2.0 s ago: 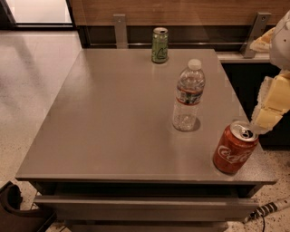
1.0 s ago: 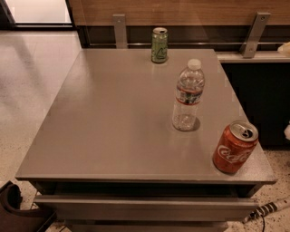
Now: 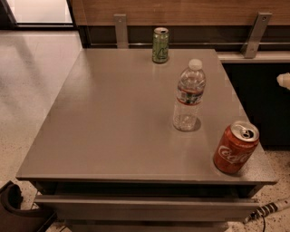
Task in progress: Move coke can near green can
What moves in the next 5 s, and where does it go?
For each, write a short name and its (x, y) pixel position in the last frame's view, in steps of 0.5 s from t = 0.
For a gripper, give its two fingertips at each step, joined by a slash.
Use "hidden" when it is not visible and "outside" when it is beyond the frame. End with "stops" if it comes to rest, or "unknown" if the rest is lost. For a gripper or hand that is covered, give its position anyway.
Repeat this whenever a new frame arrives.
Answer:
robot gripper: (278, 79)/(288, 159) (278, 87)/(288, 168) (277, 89)/(285, 170) (274, 95)/(280, 174) (266, 107)/(269, 183) (257, 114)/(259, 189) (250, 117)/(251, 190) (242, 123)/(240, 173) (242, 131)/(233, 159) stops

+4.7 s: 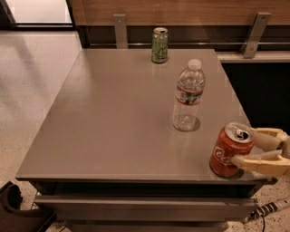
red coke can: (231, 150) (234, 149) (231, 129) (226, 94) (225, 63) (235, 52) (234, 44) (226, 42) (218, 43) (201, 46) (193, 48)
robot gripper: (239, 133)/(232, 160) (242, 132)/(234, 159) (238, 113)/(231, 138) (232, 79)/(225, 100) (231, 51)/(223, 68) (240, 42)/(233, 57) (239, 35)/(232, 48) (231, 34)/(223, 46) (222, 35)/(214, 46) (205, 39)/(198, 49) (197, 41)/(190, 50)

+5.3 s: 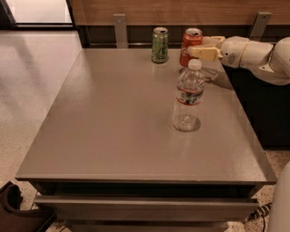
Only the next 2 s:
red coke can: (191, 48) (186, 50) (181, 53) (179, 53) (178, 51)
robot gripper: (195, 42)/(187, 51) (190, 43)/(182, 52) (185, 46)/(178, 54) (183, 47)/(176, 55) (182, 46)/(175, 53)

